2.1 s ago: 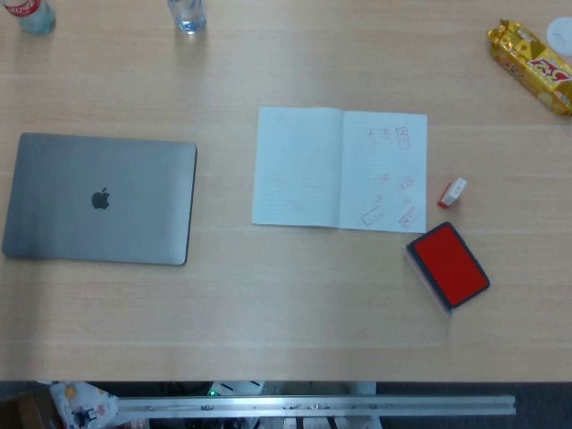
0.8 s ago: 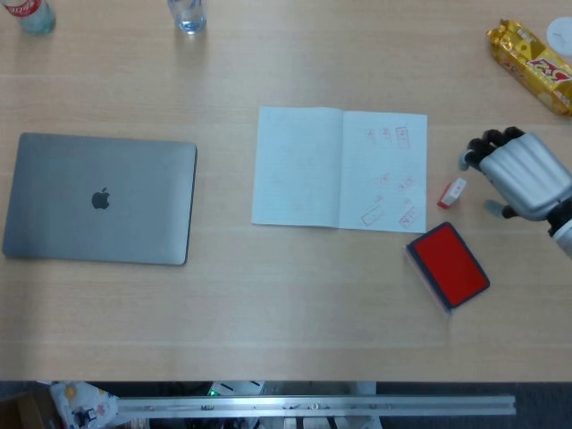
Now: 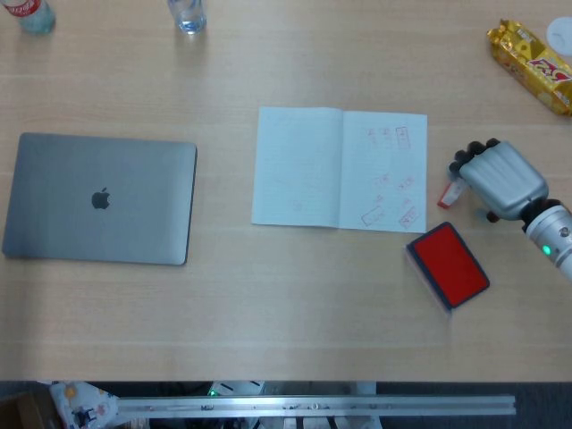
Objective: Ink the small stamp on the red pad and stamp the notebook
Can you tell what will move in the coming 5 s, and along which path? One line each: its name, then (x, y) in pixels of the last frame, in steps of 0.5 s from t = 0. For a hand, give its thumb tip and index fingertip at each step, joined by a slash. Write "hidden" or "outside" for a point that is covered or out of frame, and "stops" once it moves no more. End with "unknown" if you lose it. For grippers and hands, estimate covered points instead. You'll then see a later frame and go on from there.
small white and red stamp: (452, 193) (458, 196) (458, 196) (458, 196) (458, 196) (457, 196) (458, 210) (461, 240) (453, 248) stops
right robot hand: (475, 205)/(454, 178) (482, 212)/(462, 182) (475, 205)/(457, 176) (471, 202)/(457, 181) (469, 200)/(457, 184) (468, 199)/(458, 185) (470, 212)/(460, 198) (472, 242)/(460, 228) (464, 250)/(450, 237) stops

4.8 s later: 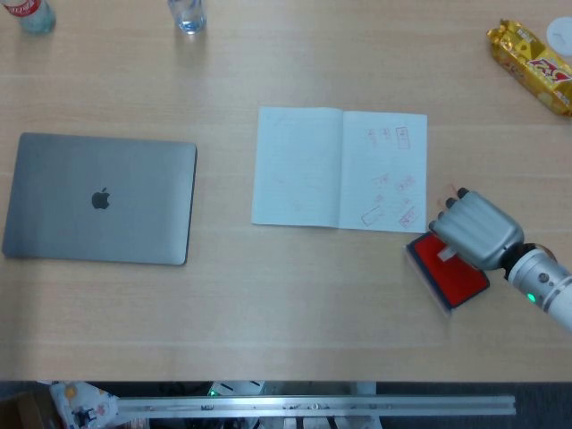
small white and red stamp: (450, 250) (451, 251) (459, 229) (436, 189) (420, 162) (415, 158) (411, 160) (411, 160) (410, 160) (407, 160) (396, 157)
right robot hand: (460, 251)/(447, 240) (461, 252)/(448, 240) (469, 232)/(459, 219) (447, 190)/(438, 177) (431, 162)/(422, 149) (425, 157)/(414, 146) (421, 160)/(411, 147) (421, 160)/(411, 147) (419, 160)/(409, 148) (415, 160)/(405, 148) (405, 157)/(395, 144)

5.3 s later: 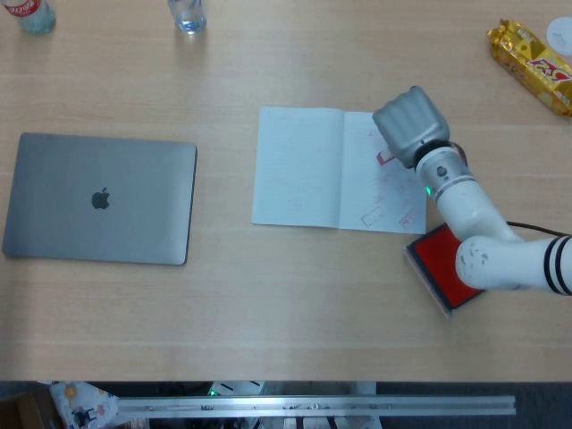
small white and red stamp: (390, 155) (382, 160) (380, 161) (379, 162) (378, 163) (376, 164) (374, 154) (357, 172) (355, 176) stops
right robot hand: (399, 155)/(389, 142) (390, 159)/(379, 147) (387, 160)/(375, 149) (386, 161)/(374, 150) (384, 162)/(373, 150) (383, 163)/(372, 151) (383, 155)/(373, 142) (364, 172)/(352, 160) (362, 175)/(350, 163) (360, 176)/(348, 165) (359, 177)/(346, 166)

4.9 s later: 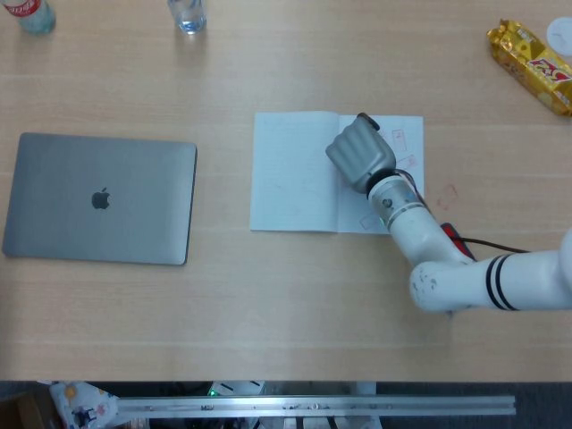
small white and red stamp: (353, 178) (352, 180) (362, 171) (431, 149) (454, 176) (459, 187) stops
right robot hand: (359, 177)/(347, 165) (357, 179)/(345, 168) (369, 170)/(357, 158) (442, 149)/(431, 137) (465, 176)/(454, 164) (470, 186)/(459, 174) (468, 186)/(456, 174) (467, 188)/(452, 173) (467, 188)/(448, 166) (475, 186)/(449, 152) (535, 166)/(523, 135)
left robot hand: outside outside outside outside (8, 290)/(1, 207) (13, 292)/(4, 207) (11, 293)/(2, 208) (11, 293)/(1, 210) (10, 294)/(1, 211) (8, 291)/(0, 208) (5, 274)/(0, 195)

